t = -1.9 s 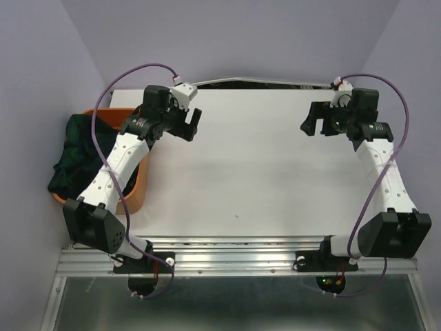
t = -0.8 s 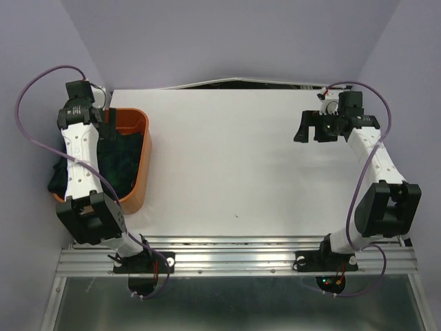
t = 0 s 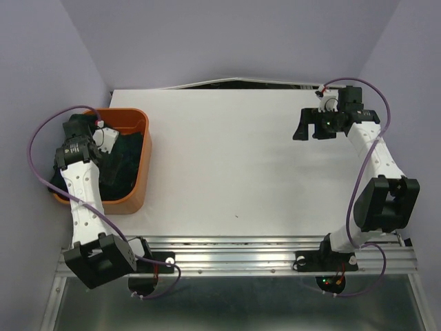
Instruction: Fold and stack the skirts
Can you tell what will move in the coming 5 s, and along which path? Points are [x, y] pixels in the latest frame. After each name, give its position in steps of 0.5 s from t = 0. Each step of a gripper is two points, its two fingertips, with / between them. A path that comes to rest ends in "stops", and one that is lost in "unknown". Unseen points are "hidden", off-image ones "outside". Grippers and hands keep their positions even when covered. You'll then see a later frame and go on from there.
dark green plaid skirt: [96, 159] [96, 159] [99, 151] [141, 140] [182, 130] [199, 150] [197, 167] [196, 167] [243, 150] [254, 155] [241, 173]
robot's left gripper: [80, 173]/[107, 181] [85, 183]/[100, 186] [60, 114]/[60, 114] outside outside [244, 147]/[247, 157] [215, 150]/[217, 168] [173, 119]/[192, 135] [141, 128]/[162, 134] [156, 119]/[173, 126] [170, 108]/[185, 116]
robot's right gripper: [293, 137]/[312, 136] [293, 137]/[311, 136] [293, 137]/[311, 136] [293, 135]/[311, 134] [290, 130]/[306, 128] [287, 133]/[302, 131] [264, 156]/[278, 155] [241, 159]/[246, 161] [289, 122]/[289, 122] [283, 154]/[283, 154] [268, 199]/[268, 199]

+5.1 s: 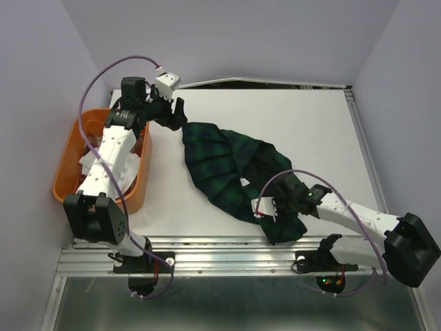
dark green plaid skirt: [238, 177] [240, 178] [249, 180] [251, 180] [253, 179] [249, 177] [244, 173] [239, 170] [238, 168] [238, 167] [245, 150]
robot's left gripper: [174, 110]/[188, 120] [238, 111]/[243, 127] [259, 130]/[257, 148] [266, 133]/[261, 151] [271, 146]/[271, 146] [234, 121]/[234, 121] [209, 144]/[209, 144] [204, 140]/[204, 140] [204, 140]/[204, 140] [203, 137]/[203, 137] [195, 108]/[195, 108]
robot's right gripper: [279, 210]/[279, 210] [285, 205]/[285, 205] [290, 207]/[290, 207] [292, 207]/[292, 207] [292, 207]/[292, 207] [294, 198]/[294, 198] [302, 175]/[307, 163] [318, 163]/[326, 147] [293, 179]/[295, 158] [289, 145]/[289, 145] [311, 118]/[311, 118]

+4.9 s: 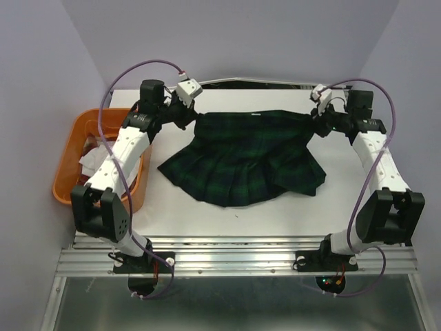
dark green plaid skirt: [245, 157] [249, 123] [260, 120] [299, 158] [313, 180] [309, 179] [306, 178] [304, 178] [305, 176] [272, 140] [267, 147]
robot's left gripper: [197, 115]/[197, 115] [189, 78]/[189, 78] [159, 69]/[159, 69] [169, 104]/[176, 110] [196, 130]/[209, 146] [235, 170]/[242, 188] [249, 187]/[251, 206] [259, 187]/[260, 207] [255, 177]/[265, 187] [233, 116]/[233, 116] [205, 116]/[205, 116]
robot's right gripper: [309, 125]/[309, 125] [320, 73]/[320, 72] [349, 77]/[349, 77] [344, 112]/[344, 112] [323, 121]/[324, 121] [323, 120]/[323, 120] [323, 118]/[323, 118] [324, 117]/[324, 117] [327, 113]/[327, 113] [345, 97]/[345, 97] [339, 113]/[340, 113]

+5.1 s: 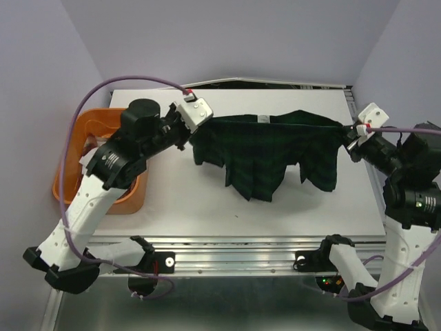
dark green plaid skirt: [266, 148] [257, 174] [262, 172] [261, 173] [259, 171] [256, 168] [256, 169] [249, 172] [240, 178] [238, 185] [237, 192]
robot's left gripper: [197, 120]/[197, 120] [209, 122]/[213, 127] [199, 110]/[214, 120] [211, 163]/[214, 166] [227, 138]/[228, 138] [210, 110]/[221, 116] [208, 159]/[213, 161] [214, 149]/[217, 151] [212, 143]/[215, 146] [213, 138]/[217, 142] [205, 173]/[208, 177]
robot's right gripper: [338, 124]/[339, 123] [320, 121]/[335, 110] [317, 124]/[329, 120] [311, 168]/[316, 165] [288, 200]/[290, 196] [260, 159]/[264, 155] [295, 166]/[298, 162] [288, 196]/[289, 194] [265, 178]/[268, 175] [269, 173]/[271, 171] [269, 198]/[273, 194]

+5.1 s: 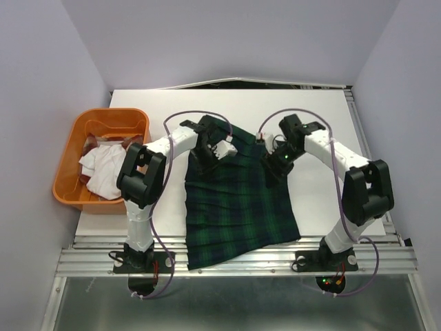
dark green plaid skirt: [236, 193] [236, 193] [236, 193] [236, 193] [235, 193] [237, 187] [241, 182] [245, 178] [246, 177] [246, 177] [250, 172]
robot's left gripper: [204, 175]/[207, 180] [207, 93]/[216, 109] [213, 108]/[223, 121] [213, 121]/[219, 132] [211, 128]/[211, 128] [210, 85]/[210, 85] [208, 120]/[208, 120] [211, 187]/[211, 187] [216, 174]/[221, 191] [241, 177]/[245, 190] [241, 192]/[243, 200]
robot's right gripper: [267, 187]/[275, 178] [277, 141]/[289, 133] [277, 149]/[284, 143] [279, 149]/[282, 146] [280, 147]/[280, 147] [286, 110]/[286, 110] [292, 127]/[292, 127] [292, 180]/[292, 180] [293, 176]/[300, 162] [294, 180]/[302, 172] [292, 169]/[298, 163]

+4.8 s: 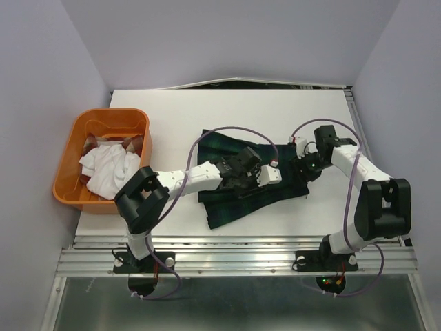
dark green plaid skirt: [246, 177] [254, 166] [262, 155] [251, 155] [235, 156] [237, 159] [240, 162] stops
robot's left gripper: [248, 184]/[250, 194] [234, 197]/[235, 199] [233, 150]/[233, 150] [216, 136]/[216, 136] [215, 145]/[217, 145] [195, 145]/[201, 144] [206, 167]/[207, 166] stops
robot's right gripper: [293, 186]/[300, 182] [283, 163]/[287, 158] [285, 186]/[288, 182] [267, 158]/[277, 154] [255, 153]/[265, 150] [258, 168]/[267, 166] [246, 153]/[256, 150] [221, 174]/[231, 168] [228, 169]/[230, 167] stops

